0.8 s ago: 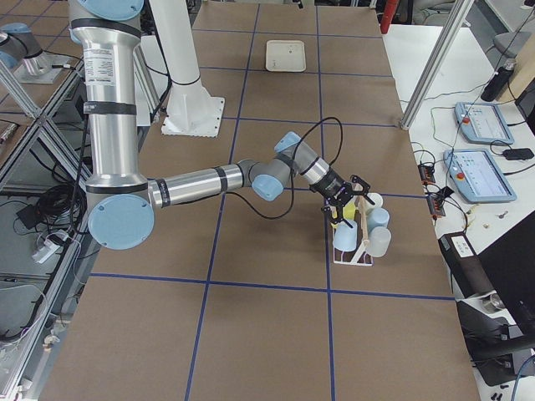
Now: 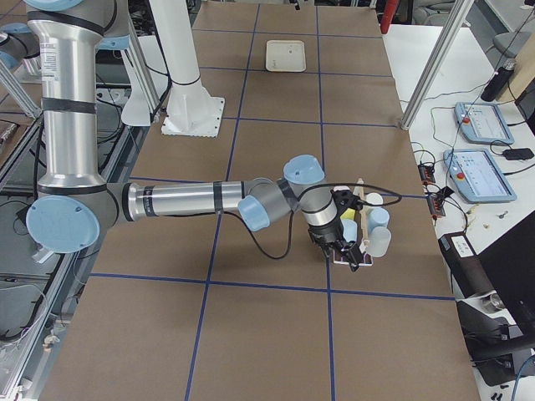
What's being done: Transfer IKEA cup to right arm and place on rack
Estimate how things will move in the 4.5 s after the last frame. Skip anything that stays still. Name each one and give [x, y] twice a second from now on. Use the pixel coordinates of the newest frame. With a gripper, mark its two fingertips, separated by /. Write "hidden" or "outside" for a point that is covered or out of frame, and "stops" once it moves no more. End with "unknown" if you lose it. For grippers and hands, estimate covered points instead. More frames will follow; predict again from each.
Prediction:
robot's left gripper: [305, 2]/[298, 10] outside/[296, 5] outside outside outside outside stops
robot's right gripper: [332, 255]/[357, 266] [297, 268]/[303, 299] [278, 278]/[274, 310] [278, 276]/[273, 307] [284, 256]/[281, 285] [283, 254]/[281, 283] [281, 255]/[279, 284] [279, 256]/[276, 285] [275, 254]/[272, 283] [272, 257]/[269, 286]

